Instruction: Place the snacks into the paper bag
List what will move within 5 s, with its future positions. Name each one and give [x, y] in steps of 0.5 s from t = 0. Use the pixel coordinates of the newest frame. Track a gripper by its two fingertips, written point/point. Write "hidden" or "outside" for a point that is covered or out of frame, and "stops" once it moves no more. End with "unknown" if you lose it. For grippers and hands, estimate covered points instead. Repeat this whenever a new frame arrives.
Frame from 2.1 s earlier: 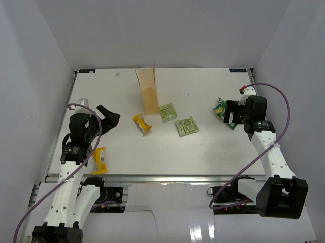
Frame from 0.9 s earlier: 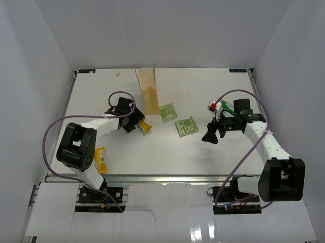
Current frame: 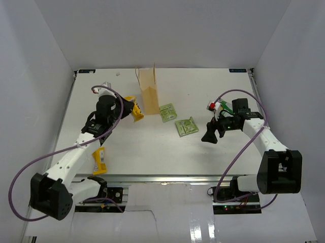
yellow snack packet: [134, 108] [135, 62] hidden hidden hidden hidden hidden hidden hidden hidden hidden
light green square packet: [186, 127] [186, 127] [186, 127] [186, 127] [186, 127] [186, 127] [186, 128] [181, 119] [155, 80] [137, 61] [141, 66]
robot's left gripper: [130, 105]/[133, 103] [130, 57]/[134, 56] [142, 55]/[146, 54] [140, 60]/[146, 60] [138, 60]/[154, 59] [123, 69]/[140, 69] [108, 124]/[121, 116] [105, 141]/[115, 129] [104, 149]/[114, 135] [104, 151]/[113, 137] [104, 152]/[113, 138]
robot's right gripper: [201, 139]/[207, 129] [201, 136]/[206, 126] [201, 137]/[206, 127] [201, 137]/[206, 127] [199, 136]/[206, 127] [187, 125]/[200, 120] [187, 125]/[192, 122] [186, 119]/[186, 119] [152, 66]/[152, 66] [139, 54]/[139, 54] [142, 60]/[143, 58]

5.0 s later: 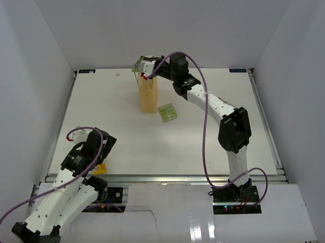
yellow snack packet: [99, 160] [99, 160] [99, 160] [99, 161] [99, 161] [106, 152] [124, 113] [144, 65] [146, 78] [147, 91] hidden
robot's left gripper: [104, 152]/[113, 138] [104, 153]/[113, 139] [103, 156]/[113, 143] [100, 155]/[114, 147] [94, 165]/[105, 155] [103, 159]/[105, 157] [125, 115]/[127, 113] [144, 64]/[146, 63] [142, 66]/[145, 65] [139, 67]/[153, 64] [123, 82]/[138, 82]
robot's right gripper: [142, 59]/[143, 58] [143, 65]/[145, 55] [172, 86]/[178, 69] [190, 125]/[196, 112] [192, 128]/[198, 115] [193, 127]/[199, 115] [193, 128]/[198, 115] [192, 128]/[198, 116] [193, 128]/[199, 117] [197, 121]/[207, 110] [216, 115]/[227, 104]

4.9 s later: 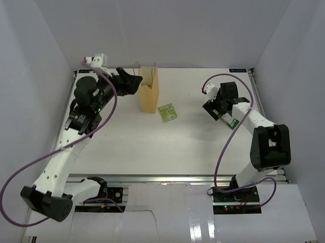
green and yellow candy bag: [227, 113] [227, 114] [213, 108] [174, 76] [144, 50] [140, 50] [141, 59] [144, 72] [146, 85] stops
robot's left gripper: [126, 76]/[141, 76] [122, 107]/[135, 105] [121, 111]/[134, 108] [121, 111]/[133, 108] [120, 115]/[131, 111] [120, 116]/[132, 112] [120, 118]/[131, 113] [120, 118]/[132, 113] [121, 118]/[132, 114] [140, 122]/[151, 117] [146, 126]/[160, 122]
robot's right gripper: [214, 115]/[225, 103] [221, 115]/[226, 109] [214, 110]/[215, 110] [179, 79]/[179, 79] [138, 46]/[138, 45] [142, 54]/[142, 53] [142, 60]/[143, 60] [143, 63]/[144, 62] [142, 66]/[146, 62] [159, 67]/[165, 55] [179, 118]/[189, 115]

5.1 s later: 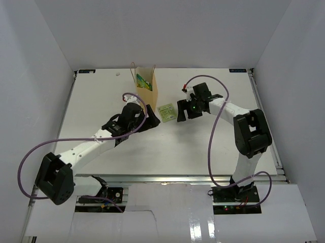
light green square packet: [168, 112] [168, 113] [170, 116] [173, 128] [168, 125] [166, 124] [165, 122] [138, 71] [144, 70] [143, 78] [140, 77]
robot's left gripper: [145, 125]/[159, 121] [127, 135]/[139, 128] [132, 134]/[143, 127] [148, 133]/[158, 126] [154, 131]/[164, 126] [157, 128]/[165, 124] [162, 124]/[162, 124] [137, 80]/[137, 80] [140, 71]/[140, 71] [139, 72]/[154, 72] [123, 74]/[141, 74]
robot's right gripper: [178, 120]/[188, 117] [167, 114]/[177, 113] [172, 115]/[173, 115] [179, 125]/[179, 125] [173, 121]/[173, 121] [171, 121]/[171, 121] [169, 122]/[171, 122] [182, 115]/[188, 109] [186, 116]/[193, 109] [190, 114]/[198, 108] [202, 111]/[213, 103]

